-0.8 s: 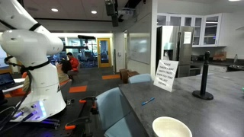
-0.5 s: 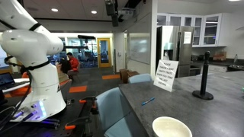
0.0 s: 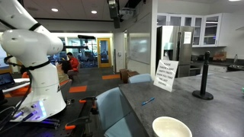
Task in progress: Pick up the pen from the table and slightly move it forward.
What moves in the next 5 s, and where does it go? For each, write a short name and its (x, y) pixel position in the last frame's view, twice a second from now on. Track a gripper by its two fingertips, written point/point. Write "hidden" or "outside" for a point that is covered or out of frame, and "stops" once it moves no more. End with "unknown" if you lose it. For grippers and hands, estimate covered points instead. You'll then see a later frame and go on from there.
blue pen: (148, 101) (148, 101) (148, 101) (148, 101) (148, 101) (148, 101) (148, 101) (148, 101) (148, 101) (150, 101) (160, 101)
gripper: (116, 19)/(118, 28) (133, 47)/(127, 49) (139, 75)/(129, 73) (143, 88)/(132, 85) (147, 95)/(136, 92) (153, 100)/(141, 97) (155, 102)/(143, 99) (151, 102)/(140, 99) (148, 105)/(141, 103) (146, 103)/(144, 103) (152, 102)/(150, 101)

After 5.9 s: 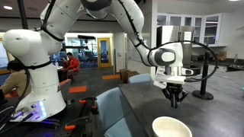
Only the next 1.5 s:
blue pen: (176, 102) (176, 104) (178, 108) (177, 109)
gripper: (176, 107)/(173, 107) (178, 110)/(175, 109) (183, 110)/(173, 108) (179, 93)/(161, 91)

